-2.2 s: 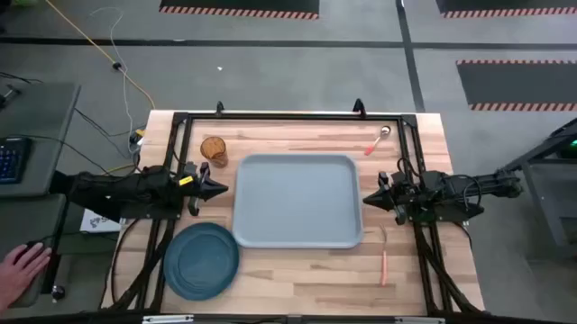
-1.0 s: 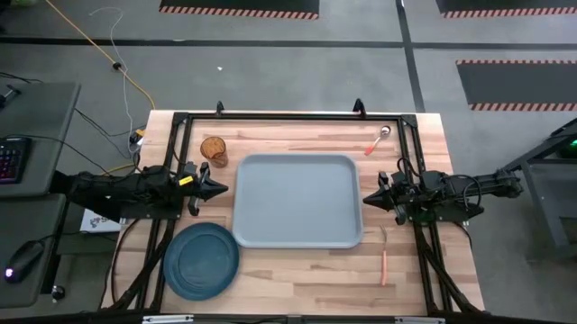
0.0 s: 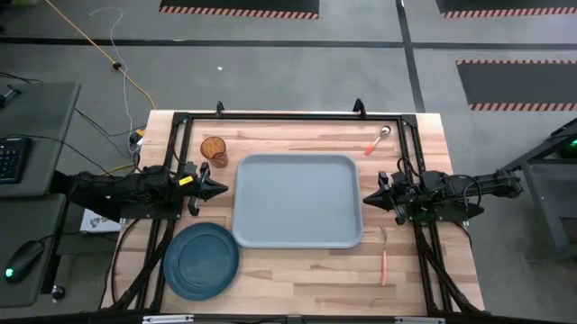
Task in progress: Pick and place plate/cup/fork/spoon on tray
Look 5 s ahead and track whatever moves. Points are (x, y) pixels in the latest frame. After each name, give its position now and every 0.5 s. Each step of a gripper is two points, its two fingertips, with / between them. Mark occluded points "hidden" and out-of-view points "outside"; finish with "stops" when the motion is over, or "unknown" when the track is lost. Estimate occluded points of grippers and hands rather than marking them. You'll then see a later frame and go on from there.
robot's right gripper: (363, 202)/(363, 202) (363, 202)/(363, 202) (363, 202)/(363, 202) (363, 202)/(363, 202) (363, 202)/(363, 202) (363, 202)/(363, 202) (370, 172)/(370, 172) (380, 138)/(380, 138) (372, 140)/(375, 141) (375, 136)/(385, 142) (376, 137)/(382, 142)

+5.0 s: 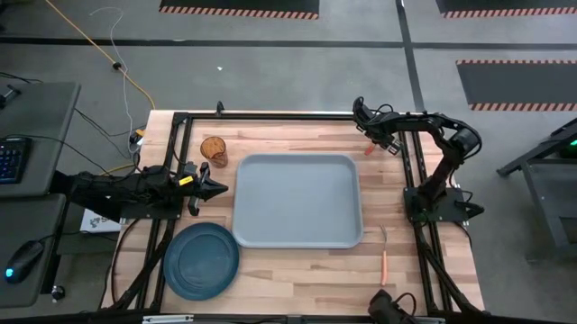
spoon with coral handle: (379, 140) (366, 141) (338, 148) (306, 196) (286, 203) (285, 197) (288, 201) (282, 199) (257, 195) (252, 200) (251, 204)
robot's left gripper: (228, 189)/(228, 189) (228, 189)/(228, 189) (228, 189)/(228, 189) (226, 186)/(226, 186) (232, 168)/(231, 171) (272, 168)/(273, 183) (280, 183)/(280, 194) (277, 188)/(277, 189) (244, 174)/(244, 174) (251, 182)/(251, 182) (252, 188)/(252, 188)
robot's right gripper: (376, 137)/(382, 142) (374, 128)/(374, 128) (334, 155)/(334, 155) (300, 202)/(300, 202) (283, 200)/(283, 200) (283, 197)/(283, 197) (286, 205)/(286, 205) (285, 199)/(285, 199) (305, 185)/(307, 182) (311, 182)/(313, 179) (311, 178)/(313, 175)

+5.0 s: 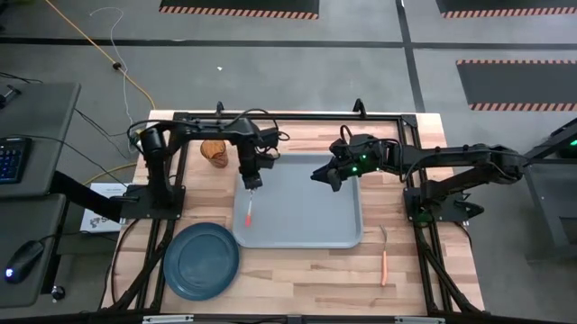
robot's left gripper: (252, 188)/(252, 188) (255, 186)/(256, 186) (254, 178)/(256, 182) (254, 170)/(256, 174) (282, 178)/(282, 178) (271, 181)/(271, 181) (265, 179)/(265, 179) (270, 155)/(270, 155) (264, 173)/(264, 174) (222, 211)/(217, 223) (223, 219)/(218, 232)

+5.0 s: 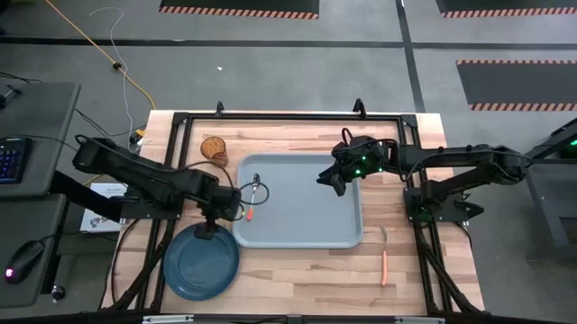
round blue plate: (201, 261) (201, 261) (204, 264) (212, 263) (245, 252) (280, 241) (305, 216) (312, 205) (308, 202) stops
robot's left gripper: (223, 219)/(218, 232) (220, 222)/(216, 234) (217, 231)/(217, 232) (220, 226)/(220, 226) (226, 224)/(226, 224) (263, 208)/(263, 208) (299, 178)/(299, 178) (285, 192)/(285, 192) (278, 190)/(279, 191) (272, 180)/(279, 183) (273, 144)/(275, 148)
robot's right gripper: (317, 181)/(319, 177) (317, 181)/(320, 176) (318, 180)/(320, 176) (318, 180)/(320, 176) (316, 180)/(318, 176) (329, 161)/(329, 156) (351, 146)/(351, 140) (342, 154)/(343, 149) (342, 155)/(343, 150) (342, 155)/(343, 150) (352, 187)/(356, 183)

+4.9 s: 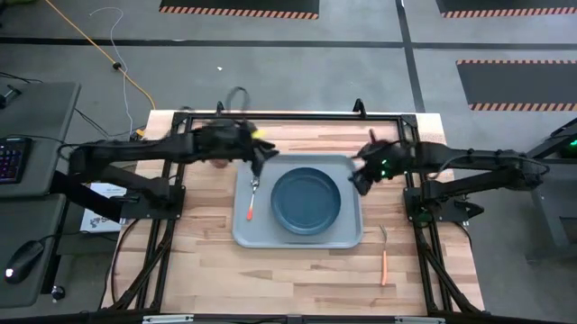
fork with peach handle: (384, 257) (384, 257) (384, 257) (384, 257) (384, 257) (384, 257) (384, 257) (385, 256) (390, 254) (395, 252) (396, 252)
robot's left gripper: (275, 147)/(279, 152) (256, 141)/(256, 141) (256, 141)/(256, 141) (256, 139)/(256, 139) (255, 138)/(255, 138) (255, 139)/(255, 139) (255, 138)/(255, 138) (255, 137)/(255, 138) (255, 133)/(255, 134) stops
robot's right gripper: (348, 180)/(352, 175) (352, 207)/(353, 206) (341, 209)/(341, 209) (351, 205)/(351, 205) (366, 205)/(366, 205) (387, 222)/(387, 222) (387, 240)/(389, 240) (376, 249)/(387, 249) (382, 240)/(382, 240) (386, 233)/(387, 233) (379, 247)/(388, 242)

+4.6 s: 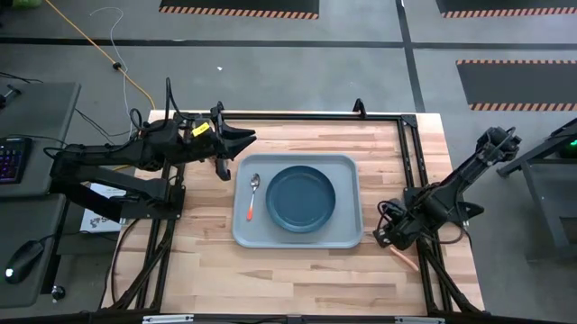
fork with peach handle: (396, 252) (396, 252) (395, 252) (383, 237) (349, 204) (320, 181) (317, 170) (316, 165) (301, 149) (277, 164) (258, 196)
robot's left gripper: (255, 132)/(256, 136) (255, 131)/(256, 137) (255, 131)/(256, 137) (255, 129)/(256, 135) (277, 144)/(279, 152) (309, 180)/(309, 189) (315, 190)/(314, 195) (314, 185)/(314, 186) (297, 159)/(297, 160) (267, 184)/(267, 185) (255, 215)/(256, 215)
robot's right gripper: (386, 236)/(389, 235) (380, 248)/(388, 243) (389, 242)/(390, 242) (379, 238)/(379, 238) (341, 201)/(341, 201) (317, 167)/(317, 167) (316, 161)/(316, 161) (316, 158)/(316, 158) (325, 163)/(328, 161) (327, 170)/(334, 167) (330, 173)/(338, 170)

